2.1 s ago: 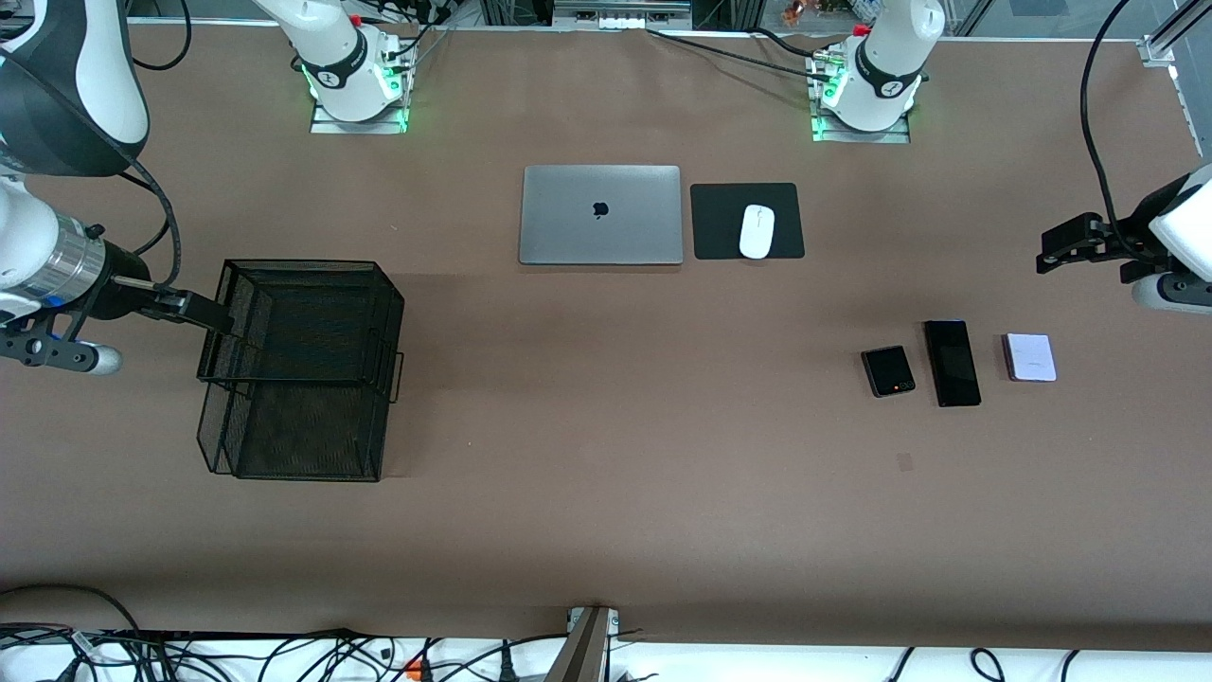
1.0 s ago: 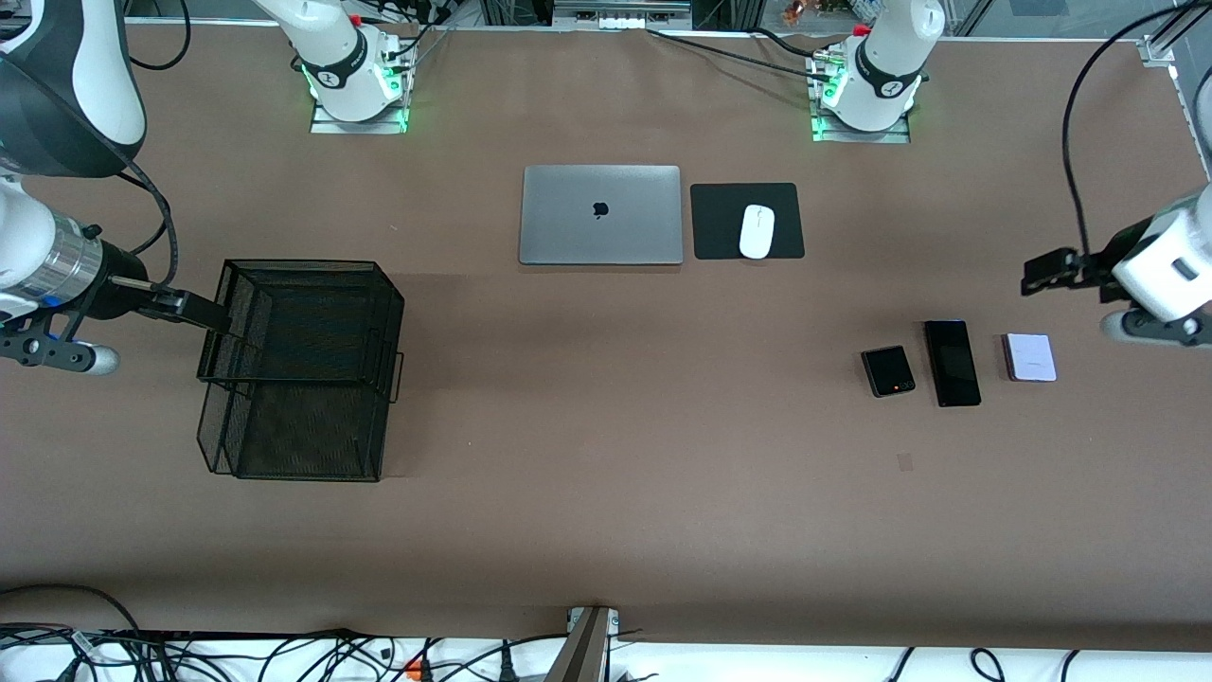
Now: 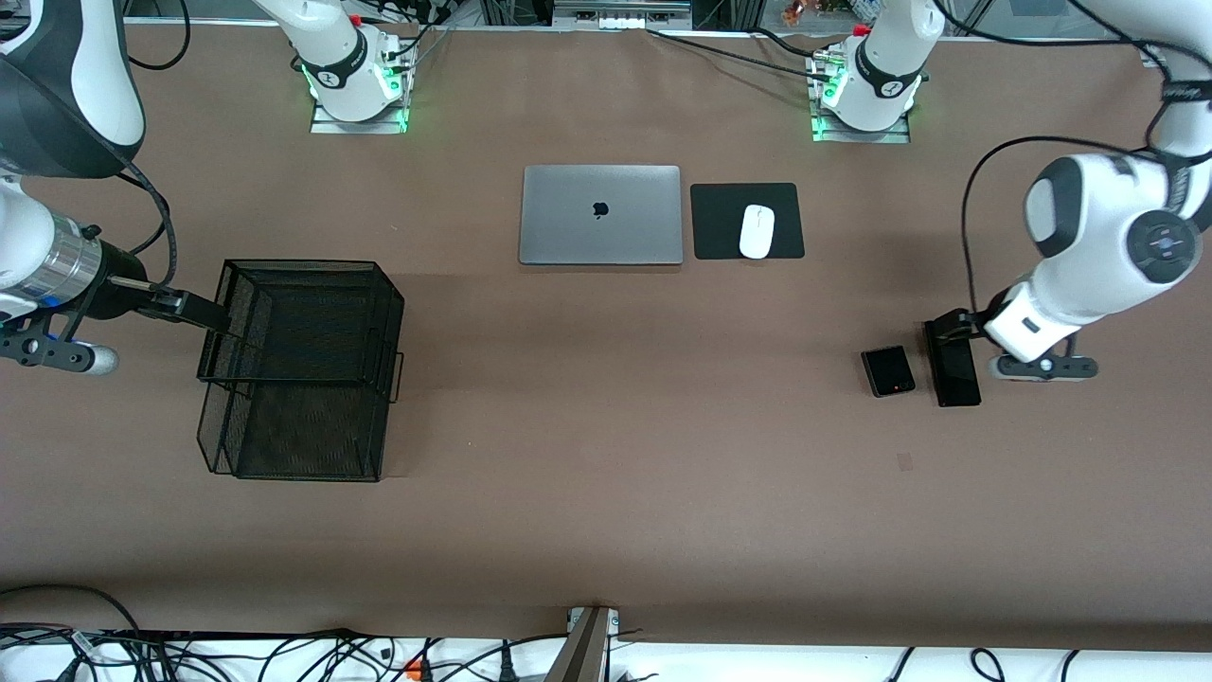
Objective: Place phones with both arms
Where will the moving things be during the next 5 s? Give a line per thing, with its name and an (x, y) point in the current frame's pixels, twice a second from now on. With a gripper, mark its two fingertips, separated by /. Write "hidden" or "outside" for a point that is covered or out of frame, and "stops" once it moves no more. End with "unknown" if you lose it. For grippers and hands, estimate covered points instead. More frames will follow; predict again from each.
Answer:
small black folded phone: (888, 371) (888, 371) (888, 371) (888, 371) (888, 371) (869, 381) (797, 377) hidden (606, 364) (606, 364) hidden
robot's left gripper: (939, 339)/(995, 341) (878, 372)/(929, 371) (866, 380)/(912, 372) (861, 377)/(904, 366) (864, 376)/(900, 366) (855, 387)/(896, 377) (736, 377)/(778, 371) (618, 373)/(659, 367) (584, 363)/(624, 362) (579, 368)/(628, 365) (634, 370)/(689, 361)
robot's right gripper: (161, 313)/(224, 327) (161, 313)/(223, 327) (158, 311)/(220, 326) (161, 309)/(222, 324) (173, 311)/(234, 327) (171, 314)/(232, 329) (170, 315)/(230, 331) (170, 335)/(229, 351) (169, 338)/(228, 353) (169, 339)/(229, 353) (196, 340)/(256, 352)

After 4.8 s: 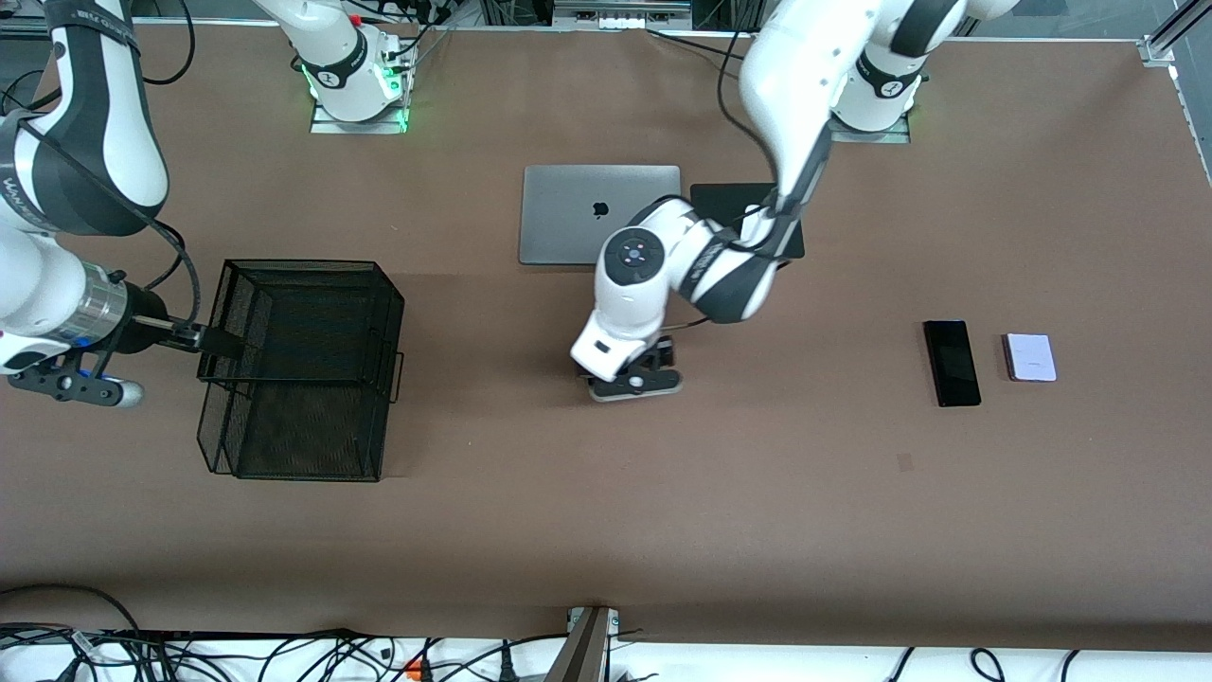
small black folded phone: hidden (606, 364) (606, 364) (606, 364) (606, 364) (606, 364) (607, 366) (524, 371) (431, 375) (268, 348) (256, 324)
robot's left gripper: (595, 377)/(647, 371) (697, 366)/(754, 360) (829, 368)/(888, 370) (933, 371)/(991, 378) (948, 365)/(1001, 367) (941, 370)/(991, 366) (933, 377)/(981, 370) (931, 379)/(976, 370) (933, 380)/(971, 370) (937, 383)/(975, 372) (920, 393)/(958, 382)
robot's right gripper: (178, 340)/(237, 353) (272, 334)/(332, 346) (427, 337)/(484, 345) (538, 340)/(591, 343) (579, 352)/(628, 351) (582, 359)/(630, 357) (585, 364)/(626, 360) (561, 379)/(603, 377) (396, 374)/(448, 382) (230, 342)/(284, 348) (238, 303)/(284, 312)

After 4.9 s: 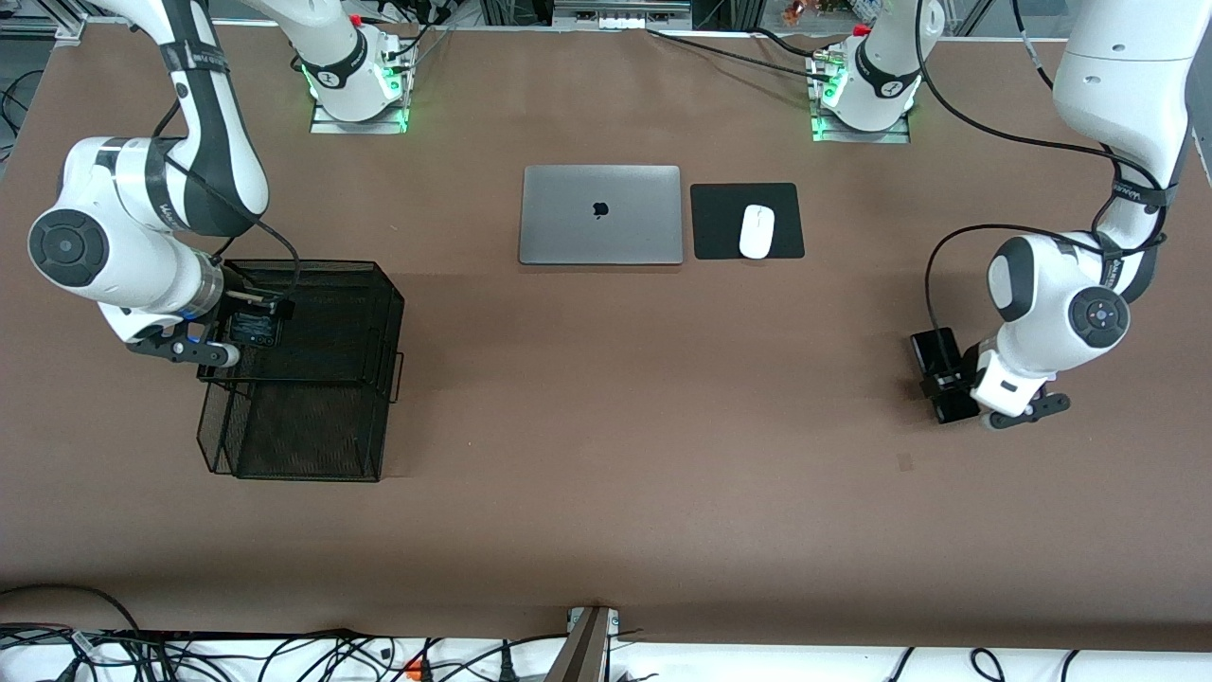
long black smartphone: (945, 375) (840, 368) (735, 360) (636, 350) (613, 354) (595, 356) stops
robot's left gripper: (926, 392)/(964, 380) (852, 400)/(893, 393) (700, 387)/(741, 378) (609, 365)/(650, 362) (576, 362)/(616, 359) (565, 368)/(614, 364) (609, 392)/(662, 383) (728, 379)/(785, 377) (879, 373)/(937, 378) (990, 362)/(1047, 370) (1014, 361)/(1067, 366)
robot's right gripper: (238, 305)/(284, 314) (233, 297)/(278, 305) (230, 303)/(277, 313) (218, 313)/(272, 323) (229, 326)/(287, 336) (276, 321)/(333, 335) (314, 314)/(369, 329) (476, 315)/(531, 329) (564, 348)/(615, 355) (571, 362)/(621, 362) (573, 359)/(622, 357)

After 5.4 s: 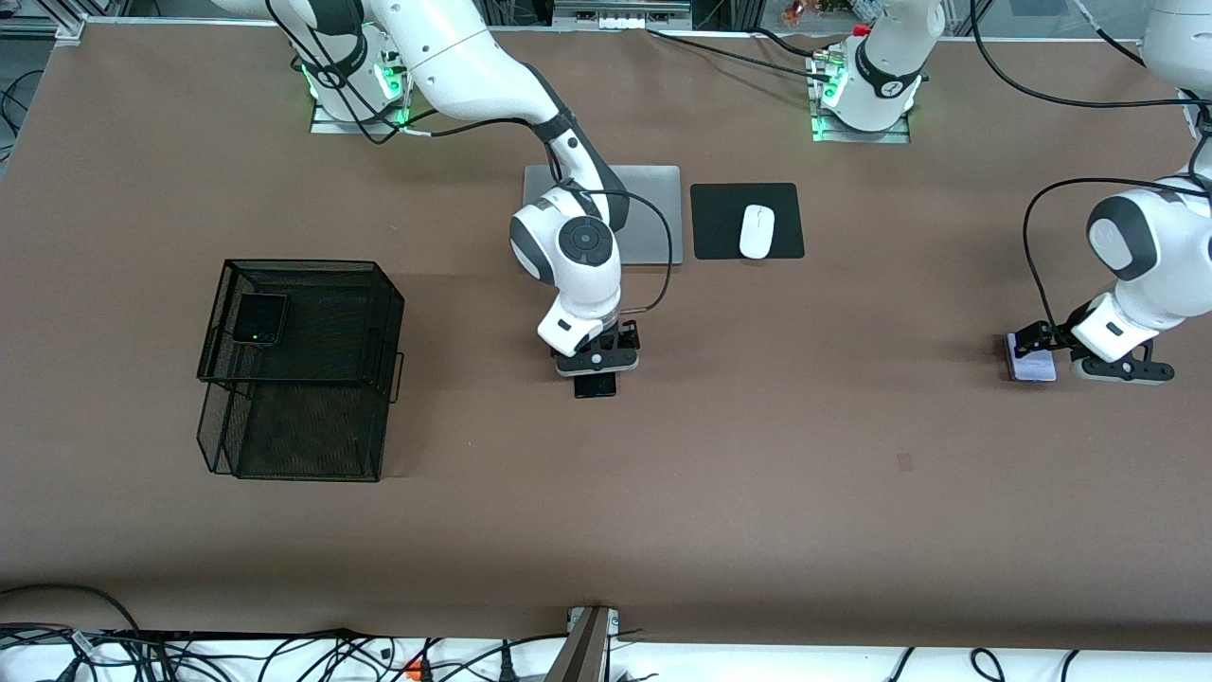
long black smartphone: (595, 356) (597, 356) (591, 358) (483, 366) (361, 363) (292, 330) (299, 318) (309, 317) (317, 319) (325, 320) (328, 320)
lavender folded phone: (1028, 356) (1028, 356) (1028, 356) (1029, 356) (1031, 357) (1031, 359) (1027, 365) (942, 364) (823, 359) (704, 354) hidden
robot's left gripper: (1019, 354)/(1071, 358) (1015, 359)/(1065, 360) (1013, 364)/(1061, 361) (1009, 365)/(1057, 361) (1005, 366)/(1051, 362) (1008, 368)/(1048, 362) (1005, 373)/(1045, 369) (953, 391)/(993, 384) (810, 376)/(853, 366) (679, 361)/(721, 350) (603, 351)/(646, 348)
robot's right gripper: (571, 361)/(619, 357) (574, 360)/(619, 355) (573, 363)/(612, 359) (514, 372)/(557, 374) (337, 356)/(391, 362) (254, 321)/(304, 326) (283, 311)/(327, 314) (299, 317)/(343, 320) (306, 322)/(350, 325) (292, 328)/(348, 332) (254, 331)/(315, 335)

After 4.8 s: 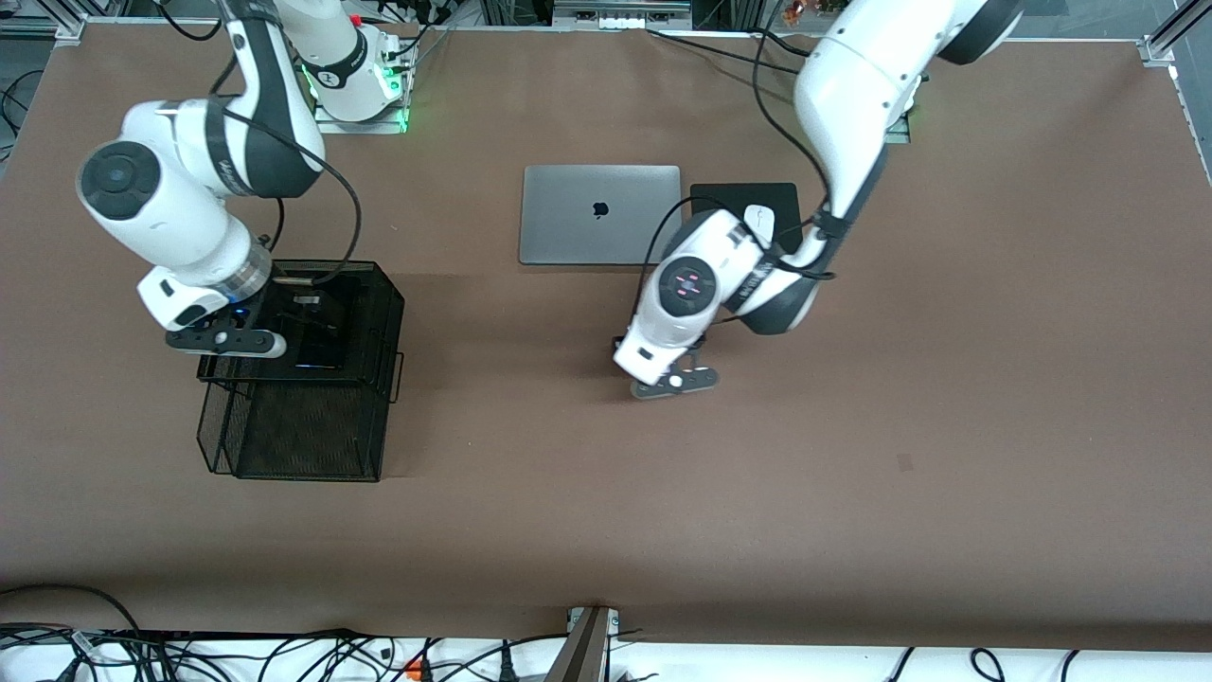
lavender folded phone: hidden hidden (610, 362) (610, 362) (610, 362) (610, 362) (610, 362) (610, 362) (610, 362) (576, 376) (383, 396)
robot's left gripper: (630, 356)/(673, 349) (588, 362)/(630, 359) (583, 368)/(631, 364) (623, 398)/(677, 388) (745, 402)/(804, 395) (919, 383)/(984, 387) (989, 352)/(1060, 356) (1015, 323)/(1087, 328) (1018, 318)/(1089, 323) (1025, 310)/(1097, 315) (1025, 309)/(1097, 314)
robot's right gripper: (273, 327)/(332, 331) (227, 331)/(289, 338) (233, 328)/(294, 338) (287, 322)/(348, 333) (461, 314)/(516, 332) (573, 340)/(623, 350) (582, 350)/(631, 352) (583, 359)/(632, 359) (588, 363)/(631, 362) (566, 374)/(609, 376) (359, 373)/(416, 380)

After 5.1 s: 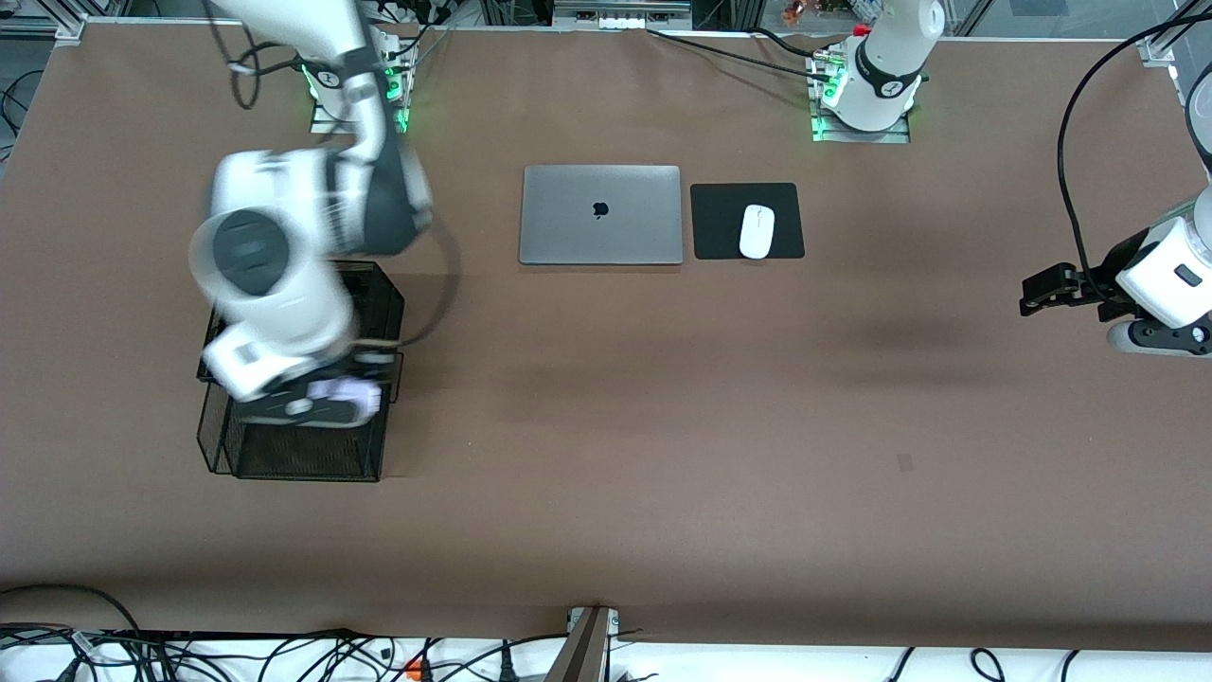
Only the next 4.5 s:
lavender folded phone: (343, 400) (275, 423) (279, 426) (287, 416) stops
robot's right gripper: (318, 378)/(377, 383) (239, 414)/(291, 414) (266, 416)/(311, 419) (265, 406)/(316, 411) (250, 414)/(303, 417) (200, 367)/(257, 372) (166, 301)/(228, 309) (137, 293)/(200, 302) (128, 300)/(192, 309) (105, 297)/(176, 302)

